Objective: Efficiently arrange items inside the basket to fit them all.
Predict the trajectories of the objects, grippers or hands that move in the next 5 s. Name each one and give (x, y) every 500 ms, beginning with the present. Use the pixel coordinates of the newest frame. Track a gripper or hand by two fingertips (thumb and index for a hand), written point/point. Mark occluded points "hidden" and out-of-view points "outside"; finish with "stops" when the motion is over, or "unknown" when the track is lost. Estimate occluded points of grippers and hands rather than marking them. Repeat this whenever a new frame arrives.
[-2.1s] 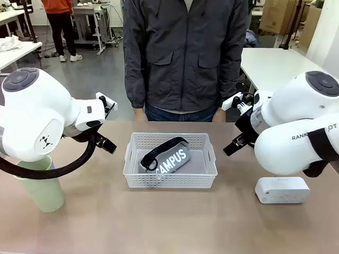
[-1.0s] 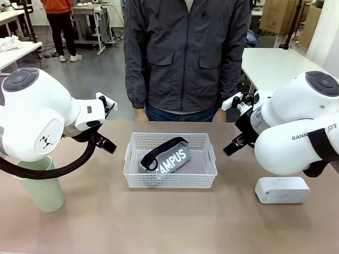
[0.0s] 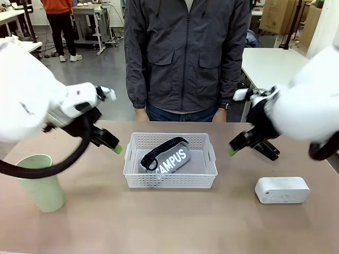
gray CAMPUS pencil case: (166, 158) (166, 158) (166, 158) (174, 156) (195, 153) (197, 156) stops
hand on the left: (149, 126)/(145, 133) (150, 122)/(147, 131) (159, 141)/(142, 151) (174, 149)/(155, 161) (201, 142)/(194, 157) (193, 148)/(188, 164) (159, 115)/(156, 121) (132, 124)/(128, 132) (128, 124)/(125, 132) (136, 123)/(133, 132) (145, 123)/(142, 132)
hand on the right: (212, 125)/(216, 133) (209, 122)/(212, 131) (187, 129)/(194, 140) (177, 129)/(187, 142) (186, 120)/(199, 131) (190, 132)/(199, 141) (191, 121)/(196, 125) (196, 123)/(199, 131) (191, 123)/(195, 131) (196, 123)/(201, 131) (205, 124)/(209, 132)
robot's left gripper: (119, 151)/(101, 143) (48, 113)/(44, 122) outside outside outside stops
robot's right gripper: (249, 147)/(230, 153) (314, 108)/(304, 88) outside outside outside outside outside outside outside outside outside

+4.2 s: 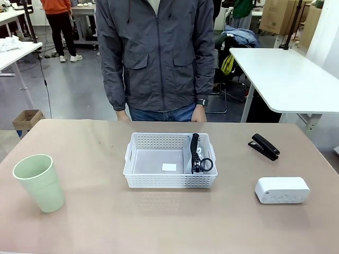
hand on the left: (131, 123)/(128, 132) (140, 123)/(137, 132) (149, 123)/(146, 132) (155, 123)/(151, 132) (149, 123)/(146, 132) (144, 123)/(141, 132) stops
hand on the right: (191, 123)/(195, 131) (200, 123)/(204, 132) (209, 124)/(212, 132) (215, 124)/(218, 132) (210, 124)/(214, 132) (205, 124)/(210, 132) stops
robot's right gripper: outside outside (331, 171)/(334, 174) (331, 171)/(333, 175) (312, 176)/(296, 181) (321, 182)/(299, 187) (315, 180)/(297, 188) (282, 152)/(288, 174) (284, 162)/(299, 185) (285, 162)/(302, 185) (288, 165)/(306, 187)

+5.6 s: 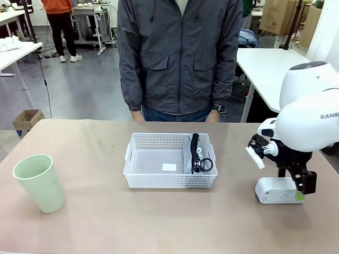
white rectangular speaker: (282, 190) (282, 190) (282, 190) (282, 190) (281, 189) (281, 187) (284, 178) (287, 168) (272, 156) (227, 140) (170, 129)
robot's right gripper: (283, 179)/(300, 200) (278, 185)/(292, 206) (282, 185)/(295, 206) (284, 193)/(287, 198) (281, 188)/(286, 200) (280, 186)/(284, 197) (296, 172)/(294, 181) (290, 163)/(282, 167) (282, 163)/(274, 168) (222, 141)/(212, 144) (168, 130)/(157, 131)

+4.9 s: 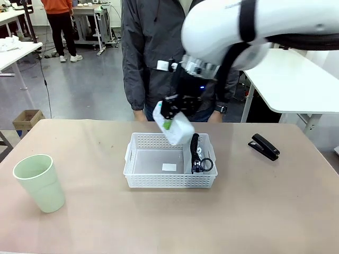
white rectangular speaker: (173, 123) (160, 151) (158, 160) stops
hand on the left: (147, 124)/(144, 132) (147, 124)/(144, 132) (147, 124)/(144, 132) (148, 124)/(144, 132) (148, 124)/(144, 132) (148, 124)/(144, 132) (147, 124)/(144, 132) (145, 123)/(142, 132) (152, 116)/(150, 124) (155, 118)/(153, 129) (154, 129)/(148, 147)
hand on the right: (208, 124)/(211, 133) (207, 124)/(211, 133) (207, 124)/(211, 133) (207, 124)/(211, 133) (207, 124)/(211, 133) (207, 124)/(211, 133) (206, 124)/(210, 132) (205, 123)/(209, 132) (194, 113)/(196, 119) (180, 123)/(183, 133) (168, 149)/(176, 169)
robot's right gripper: (175, 128)/(163, 128) (161, 151)/(149, 153) (163, 161)/(151, 164) (163, 163)/(151, 166) (164, 161)/(153, 165) (167, 158)/(151, 165) (169, 151)/(148, 158) (177, 132)/(155, 127) (224, 112)/(217, 81) (285, 111)/(297, 78) (295, 121)/(304, 90)

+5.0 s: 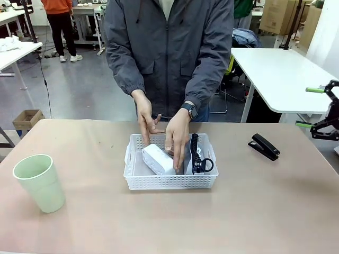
white rectangular speaker: (159, 161) (158, 171) stops
hand on the left: (154, 129)/(148, 147) (150, 145)/(137, 167) (143, 141)/(132, 160) (136, 132)/(129, 146) (128, 123)/(126, 132) (124, 124)/(122, 133) (129, 124)/(126, 133) (134, 124)/(130, 133) (143, 124)/(140, 133) (148, 124)/(145, 132) (149, 123)/(145, 132)
hand on the right: (168, 149)/(176, 169) (171, 148)/(180, 168) (176, 141)/(184, 158) (182, 132)/(188, 145) (188, 123)/(192, 132) (188, 124)/(192, 132) (193, 124)/(197, 133) (199, 124)/(202, 133) (208, 124)/(211, 133) stops
robot's right gripper: (295, 121)/(304, 90) (296, 116)/(306, 85) (296, 116)/(306, 85) (296, 116)/(306, 85) (295, 117)/(305, 86) (285, 130)/(273, 108) (293, 127)/(272, 115) (289, 130)/(267, 122) (286, 137)/(265, 139) (278, 140)/(259, 142) (274, 145)/(256, 147)

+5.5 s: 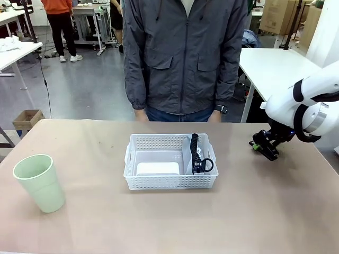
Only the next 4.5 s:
black stapler: (264, 147) (265, 147) (265, 146) (265, 143) (261, 133) (259, 125) (244, 125) (204, 123) (165, 121) (155, 140)
robot's right gripper: (273, 147)/(255, 148) (265, 147)/(258, 148) (262, 147)/(258, 147) (264, 146)/(256, 146) (260, 129)/(253, 125) (253, 126)/(246, 122) (255, 128)/(248, 124) (230, 113)/(222, 111) (161, 117)/(154, 119) (150, 138)/(145, 143)

